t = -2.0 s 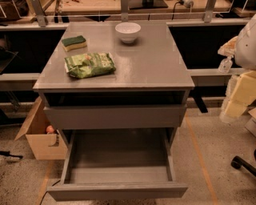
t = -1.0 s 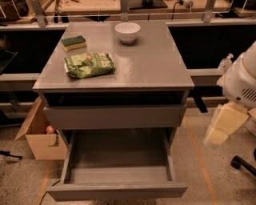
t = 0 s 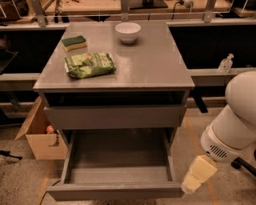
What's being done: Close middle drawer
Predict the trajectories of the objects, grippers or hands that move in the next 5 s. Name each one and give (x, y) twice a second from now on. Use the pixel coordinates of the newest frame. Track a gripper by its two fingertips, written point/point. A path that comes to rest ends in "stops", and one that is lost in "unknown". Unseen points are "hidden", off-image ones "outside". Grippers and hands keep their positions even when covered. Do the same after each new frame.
robot gripper: (188, 193)/(184, 189) (178, 198)/(174, 194) (163, 203)/(159, 203) (160, 203)/(157, 203) (159, 203)/(156, 203) (158, 203)/(155, 203) (157, 203)/(154, 203) (157, 203)/(153, 203) (155, 203)/(152, 203) (152, 203)/(150, 203) (149, 202)/(147, 199)

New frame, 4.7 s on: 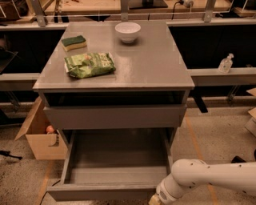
gray drawer: (119, 163) (119, 161) (119, 159) (119, 156) (119, 155) (119, 151) (119, 147) (119, 143) (119, 143) (119, 139) (119, 136)
robot gripper: (151, 203)/(149, 202) (147, 200)/(146, 197) (144, 195)/(142, 192) (140, 191)/(138, 189) (140, 190)/(138, 187) (138, 183)/(137, 180) (136, 174)/(135, 172) (134, 168)/(133, 166) (134, 167)/(133, 164) (132, 160)/(132, 157) (131, 153)/(132, 150)

